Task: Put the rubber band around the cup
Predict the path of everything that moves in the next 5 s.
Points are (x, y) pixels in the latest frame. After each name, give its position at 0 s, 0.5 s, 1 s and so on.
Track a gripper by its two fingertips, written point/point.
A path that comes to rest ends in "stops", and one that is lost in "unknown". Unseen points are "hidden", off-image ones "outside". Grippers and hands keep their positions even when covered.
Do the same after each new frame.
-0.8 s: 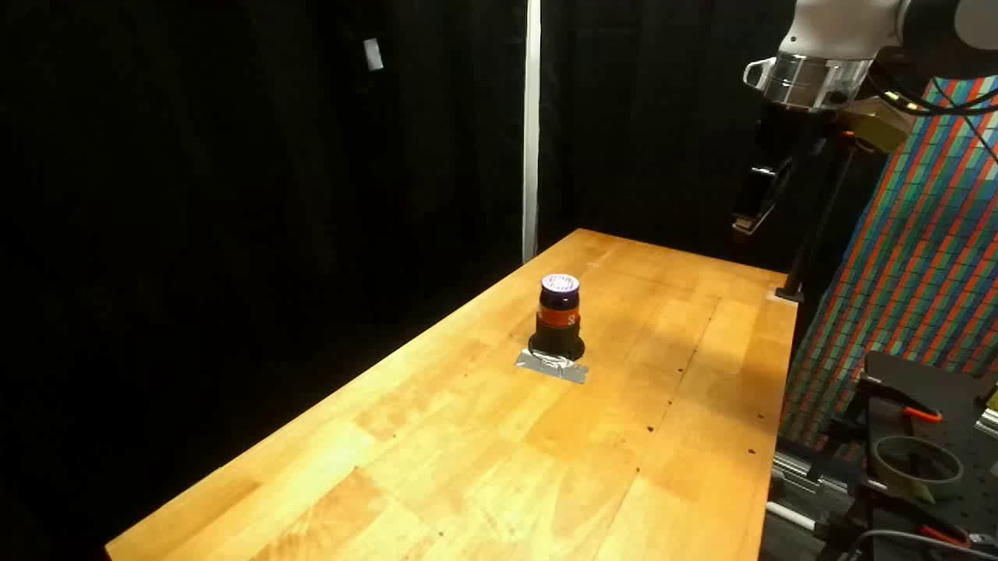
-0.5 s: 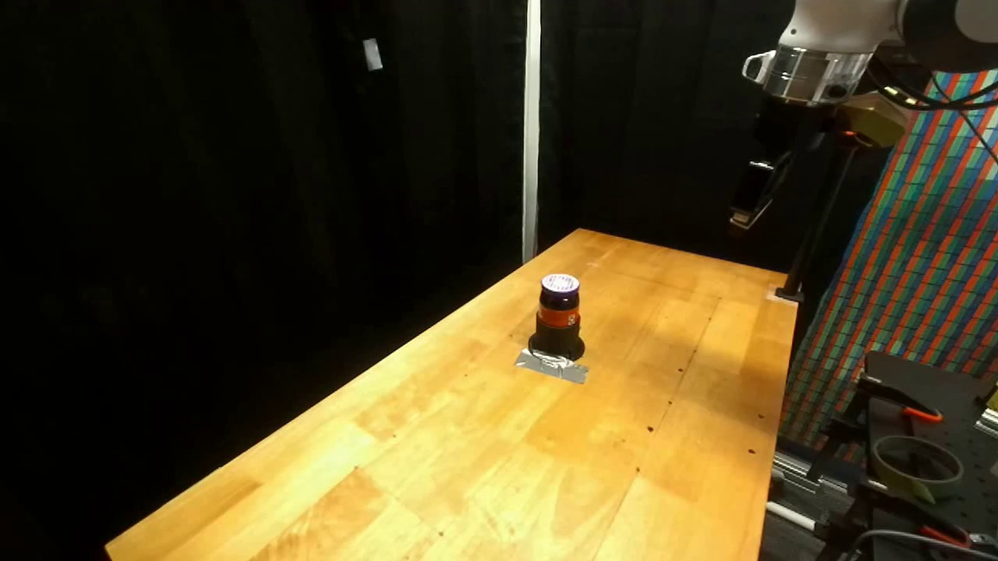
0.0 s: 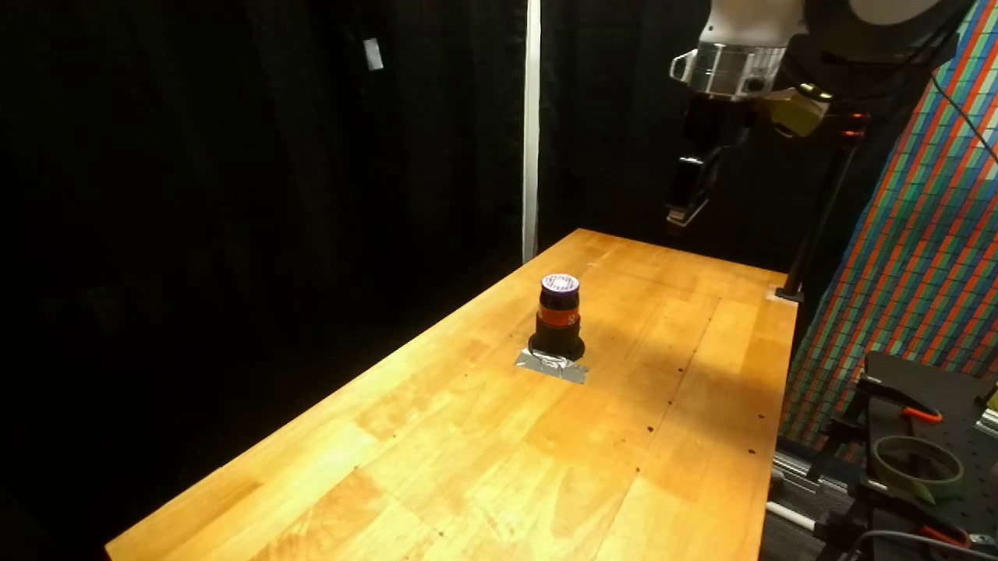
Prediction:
rubber band: (677, 218) (596, 238) (556, 258) (545, 273) (550, 277) (554, 281) (562, 286) (570, 293) (571, 300) stops
gripper: (693, 210)/(674, 232) (604, 229)/(577, 249) (561, 255)/(532, 273) (561, 269)/(530, 286) (566, 274)/(536, 291) (569, 283)/(538, 301) (579, 281)/(551, 300) (594, 295)/(569, 314) (594, 304)/(573, 322) (603, 319)/(597, 327) (602, 321)/(601, 324)

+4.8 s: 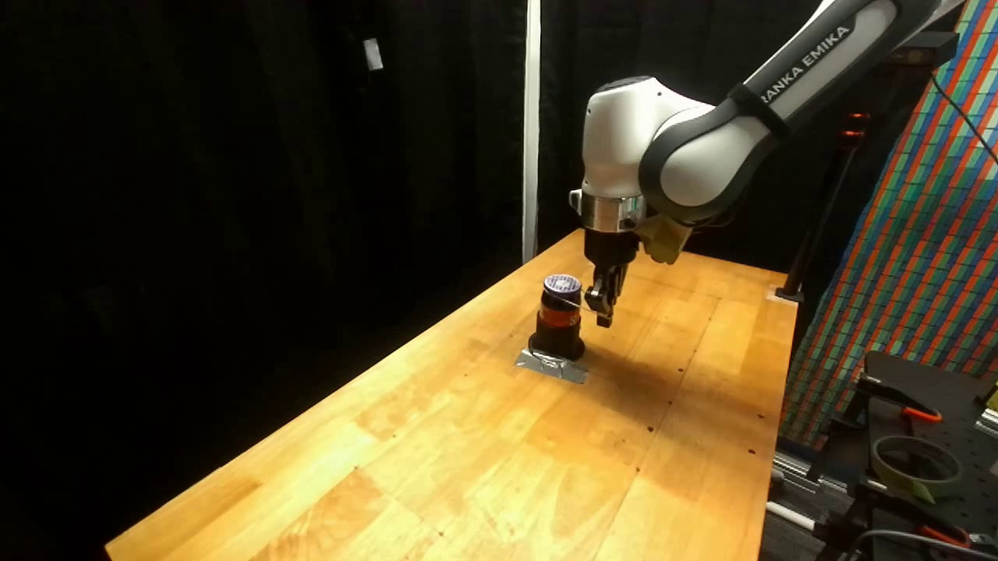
gripper: (605, 323)/(603, 325) (602, 317)/(599, 320) (601, 310)/(598, 313) (596, 300)/(593, 302) (594, 288)/(591, 289) (595, 288)/(593, 290) (594, 281)/(591, 283) (597, 285)/(594, 286) (602, 285)/(599, 286) (606, 285)/(604, 286) (613, 282)/(606, 282)

